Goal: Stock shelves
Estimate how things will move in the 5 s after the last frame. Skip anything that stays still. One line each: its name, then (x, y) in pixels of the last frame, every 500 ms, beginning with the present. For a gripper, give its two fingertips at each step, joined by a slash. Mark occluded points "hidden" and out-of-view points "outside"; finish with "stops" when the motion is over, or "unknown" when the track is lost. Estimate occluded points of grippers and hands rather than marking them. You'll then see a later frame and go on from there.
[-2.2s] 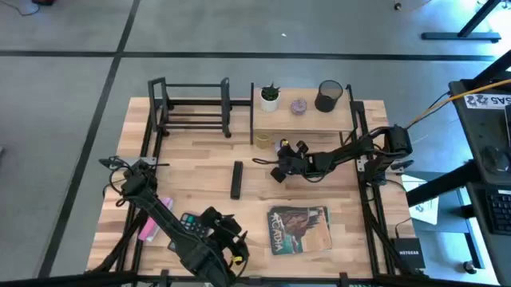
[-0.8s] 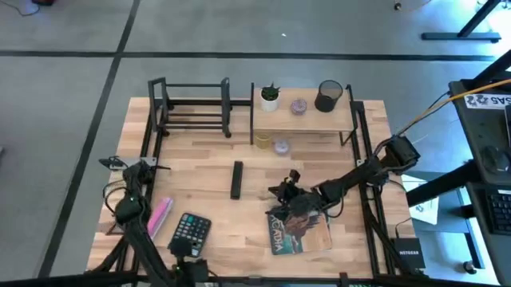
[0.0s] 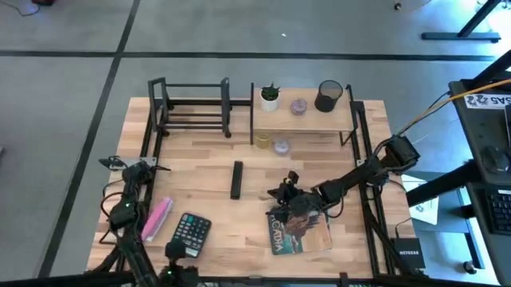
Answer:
black calculator: (190, 234) (191, 232) (206, 230) (213, 234) (211, 242) (208, 250) (213, 248) (214, 249) (248, 220) (290, 182) (306, 166)
left gripper: (170, 246)/(194, 254) (174, 244)/(197, 250) (189, 240)/(211, 246) (196, 243)/(217, 248) (195, 248)/(213, 255) (194, 254)/(210, 262) (197, 253)/(215, 260) (197, 253)/(216, 260) (200, 251)/(213, 260) (204, 248)/(210, 261) (207, 247)/(210, 261)
right gripper: (267, 191)/(281, 182) (265, 199)/(276, 192) (259, 222)/(263, 217) (251, 236)/(251, 230) (243, 242)/(241, 232) (235, 247)/(232, 234) (232, 243)/(230, 232) (229, 242)/(228, 236) (258, 218)/(259, 212) (294, 187)/(299, 181) (306, 173)/(313, 167)

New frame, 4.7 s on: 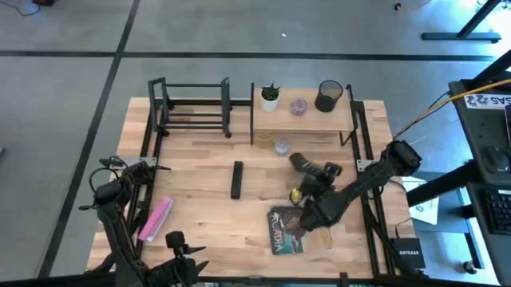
black calculator: (307, 167) (305, 164) (305, 161) (306, 157) (308, 153) (308, 152) (308, 152) (306, 151) stops
right gripper: (309, 175)/(315, 168) (304, 171)/(312, 166) (300, 167)/(311, 163) (301, 163)/(312, 158) (302, 158)/(314, 153) (307, 169)/(321, 162) (310, 168)/(324, 162) (306, 162)/(319, 159) (306, 160)/(318, 158) (310, 156)/(322, 155) (302, 173)/(315, 169)

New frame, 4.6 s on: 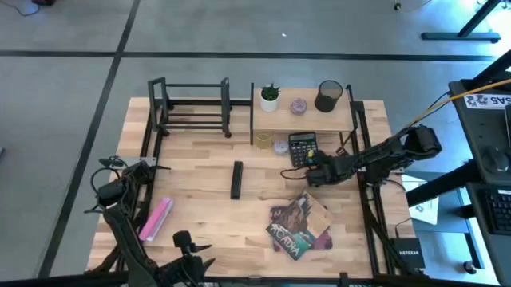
black stapler: (236, 180) (236, 180) (236, 180) (236, 180) (236, 180) (242, 180) (243, 180) (242, 182) (268, 177) (312, 168) (329, 159)
left gripper: (212, 245)/(216, 257) (214, 243)/(217, 256) (215, 242)/(219, 255) (213, 220)/(221, 230) (221, 197)/(233, 206) (241, 200)/(253, 208) (231, 218)/(240, 227) (225, 225)/(229, 232) (222, 228)/(224, 234) stops
right gripper: (311, 155)/(323, 154) (300, 178)/(313, 172) (290, 200)/(304, 191) (262, 218)/(265, 212) (260, 209)/(267, 201) (265, 201)/(273, 193) (256, 189)/(266, 181) (254, 187)/(257, 178) (274, 180)/(278, 172) (311, 169)/(319, 165) (325, 159)/(334, 157)

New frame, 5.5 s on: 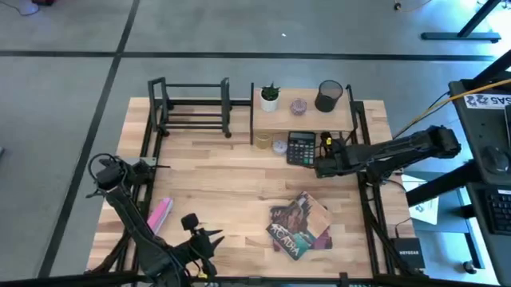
Acadia book: (299, 226) (299, 226) (299, 226) (299, 226) (299, 226) (299, 226) (282, 223) (277, 222) (278, 225) stops
red and pink book: (301, 228) (301, 228) (301, 228) (301, 228) (301, 228) (301, 228) (290, 227) stops
left gripper: (224, 230)/(225, 235) (224, 230)/(225, 235) (224, 230)/(225, 235) (224, 230)/(225, 235) (224, 230)/(226, 235) (241, 221)/(244, 226) (248, 217)/(251, 223) (256, 211)/(258, 219) (258, 215)/(259, 224) (252, 221)/(255, 229) (254, 227)/(257, 234)
right gripper: (323, 149)/(332, 149) (319, 148)/(328, 148) (317, 148)/(327, 149) (314, 150)/(329, 151) (307, 174)/(329, 166) (307, 224)/(312, 215) (289, 221)/(296, 213) (283, 218)/(292, 210) (282, 217)/(291, 209) stops

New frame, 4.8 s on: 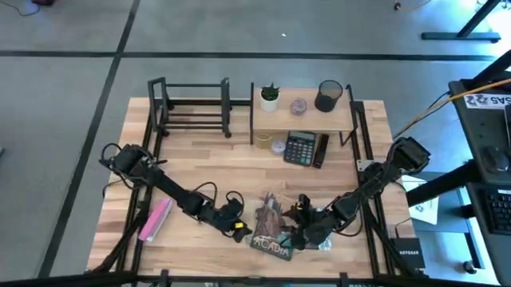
Acadia book: (278, 226) (280, 226) (280, 227) (276, 229) (273, 229) (271, 229) (259, 217) (242, 197) (209, 132) (179, 95) (164, 88)
left gripper: (248, 224)/(252, 232) (262, 231)/(263, 238) (264, 233)/(266, 238) (264, 233)/(265, 238) (263, 231)/(264, 236) (262, 229)/(263, 233) (252, 216)/(253, 220) (236, 197)/(238, 200) (206, 142)/(208, 144) (179, 105)/(183, 107) (166, 95)/(170, 96)
right gripper: (282, 214)/(292, 207) (283, 213)/(293, 206) (288, 215)/(298, 207) (280, 221)/(290, 211) (277, 222)/(286, 213) (275, 223)/(285, 213) (273, 227)/(282, 216) (270, 233)/(278, 221) (269, 232)/(277, 220) stops

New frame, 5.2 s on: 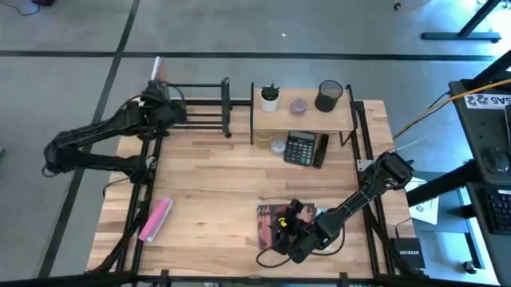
red and pink book: (287, 226) (287, 226) (287, 226) (287, 226) (287, 226) (287, 226) (287, 226) (287, 226) (287, 225) (289, 221) (275, 223)
left gripper: (163, 95)/(167, 96) (165, 97)/(169, 98) (165, 98)/(169, 99) (163, 97)/(168, 99) (158, 94)/(171, 97) (160, 95)/(175, 100) (182, 120)/(193, 125) (204, 145)/(212, 151) (235, 180)/(240, 187) (259, 191)/(263, 198) (256, 213)/(259, 222)
right gripper: (269, 226)/(277, 215) (269, 226)/(277, 215) (269, 226)/(277, 215) (269, 226)/(277, 215) (269, 226)/(277, 215) (271, 228)/(279, 217) (282, 235)/(291, 225) (293, 242)/(302, 233) (303, 234)/(312, 227) (302, 223)/(311, 218) (285, 217)/(295, 210)

